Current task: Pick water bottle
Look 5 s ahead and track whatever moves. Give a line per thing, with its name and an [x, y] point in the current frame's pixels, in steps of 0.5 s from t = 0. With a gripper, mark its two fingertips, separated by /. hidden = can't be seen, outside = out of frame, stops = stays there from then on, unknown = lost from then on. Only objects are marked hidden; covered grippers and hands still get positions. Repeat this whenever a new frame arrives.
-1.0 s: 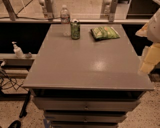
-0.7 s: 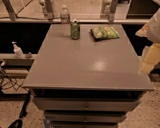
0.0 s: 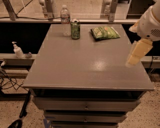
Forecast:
robot gripper: [128, 66]/[128, 60] [113, 53]/[113, 48] [103, 42]/[104, 39] [96, 35]/[97, 31] [91, 31]/[93, 28] [87, 27]/[89, 24] [78, 24]/[80, 21] [69, 23]/[72, 20] [63, 23]/[66, 21] [61, 23]/[64, 20] [60, 21]/[63, 18]

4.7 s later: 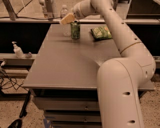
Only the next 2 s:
clear plastic water bottle: [66, 22] [65, 20] [64, 18] [62, 16] [59, 14]
robot gripper: [61, 23]/[64, 20] [60, 20]/[63, 17] [59, 16]/[62, 14] [58, 12]/[60, 11] [57, 8]/[58, 7]

